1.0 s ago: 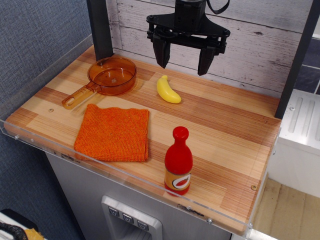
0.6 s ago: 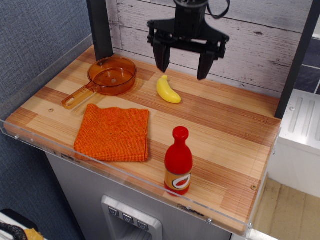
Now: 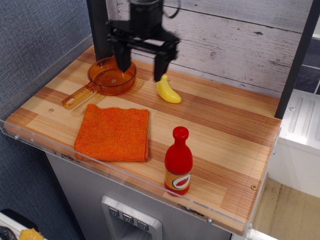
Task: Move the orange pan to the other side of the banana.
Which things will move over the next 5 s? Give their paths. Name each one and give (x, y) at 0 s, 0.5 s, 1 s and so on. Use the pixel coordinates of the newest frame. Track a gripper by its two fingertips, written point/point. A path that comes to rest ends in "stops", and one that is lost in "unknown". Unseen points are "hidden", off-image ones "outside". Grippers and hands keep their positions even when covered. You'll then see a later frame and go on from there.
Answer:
orange transparent pan: (104, 81) (104, 81) (104, 81) (104, 81) (104, 81) (99, 74) (100, 65) (146, 65) (192, 64) (222, 81) (244, 100)
black robot gripper: (123, 71)/(158, 82) (93, 80)/(123, 93) (63, 89)/(88, 104) (63, 96)/(85, 109) (66, 98)/(82, 109) (63, 94)/(79, 102) (66, 89)/(81, 95) (114, 93)/(131, 98) (163, 97)/(182, 101) (197, 115)/(218, 120) (228, 137)/(250, 140)

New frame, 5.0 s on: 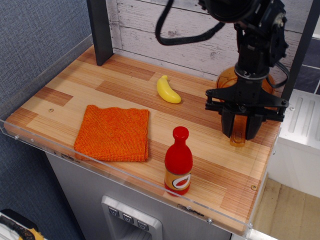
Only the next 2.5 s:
orange transparent pan: (244, 100) (241, 108) stops
black robot gripper: (228, 137)/(250, 140) (231, 144)/(253, 145) (229, 136)/(267, 139) (219, 125)/(260, 134) (181, 95)/(222, 103) (146, 71)/(186, 76)

